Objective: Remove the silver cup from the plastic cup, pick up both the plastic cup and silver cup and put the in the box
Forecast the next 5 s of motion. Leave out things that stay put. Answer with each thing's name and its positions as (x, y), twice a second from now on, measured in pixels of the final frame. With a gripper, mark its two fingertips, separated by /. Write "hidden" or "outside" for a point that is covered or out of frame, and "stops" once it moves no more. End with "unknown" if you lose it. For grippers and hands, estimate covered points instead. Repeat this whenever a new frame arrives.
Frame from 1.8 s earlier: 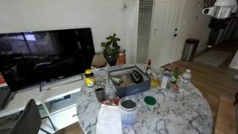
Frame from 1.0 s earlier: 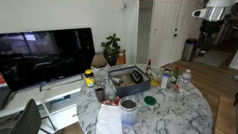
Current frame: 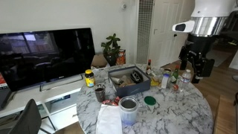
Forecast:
silver cup with blue stripes: (129, 110) (129, 110) (129, 110) (129, 110) (129, 110) (129, 110) (129, 110) (128, 109) (127, 108) (126, 107) (125, 106)
gripper: (182, 70)/(193, 82) (165, 81)/(174, 95) (139, 95)/(141, 109) (130, 97)/(129, 110) (127, 98)/(125, 109) (126, 100)/(124, 110) (125, 101)/(123, 108) (125, 101)/(123, 109) (126, 104)/(124, 110) (124, 107)/(124, 107) (122, 104)/(121, 105)

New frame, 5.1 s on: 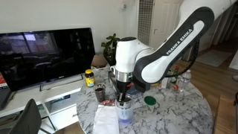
silver cup with blue stripes: (125, 106) (124, 101) (124, 84) (137, 78) (144, 90) (141, 95) (139, 99) (138, 102) (136, 103) stops
gripper: (122, 104)/(121, 104) (122, 100)/(121, 100) (121, 80)/(121, 80) (134, 73)/(134, 73) (141, 86)/(141, 87) (137, 93)/(136, 93) (136, 97)/(135, 97) (134, 100)/(133, 101) (136, 97)/(130, 102) (138, 92)/(129, 99) (136, 90)/(127, 96)

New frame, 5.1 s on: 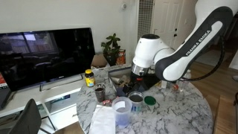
silver cup with blue stripes: (136, 103) (136, 103) (136, 103) (136, 101) (136, 98) (136, 94) (137, 85) (139, 75) (138, 74) (137, 74) (136, 76)
translucent plastic cup: (122, 112) (122, 112) (122, 112) (122, 109) (123, 104) (123, 100) (124, 89) (125, 76) (125, 76) (125, 76) (125, 78)
gripper: (136, 90)/(126, 96) (139, 96)/(129, 104) (136, 95)/(127, 103) (133, 100)/(126, 106) (128, 102)/(127, 104) (129, 98)/(128, 98) (133, 78)/(132, 78) (133, 71)/(132, 71) (132, 62)/(131, 62) (131, 71)/(131, 71) (131, 74)/(131, 75)

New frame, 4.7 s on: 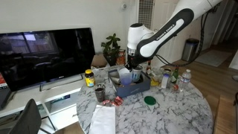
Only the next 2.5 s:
silver cup with blue stripes: (136, 74) (137, 77) (137, 80) stops
translucent plastic cup: (125, 76) (125, 79) (125, 82) stops
gripper: (132, 72)/(131, 72) (131, 76)/(130, 76) (132, 80)/(131, 80) (135, 80)/(129, 82) (135, 73)/(126, 75) (136, 62)/(126, 64)

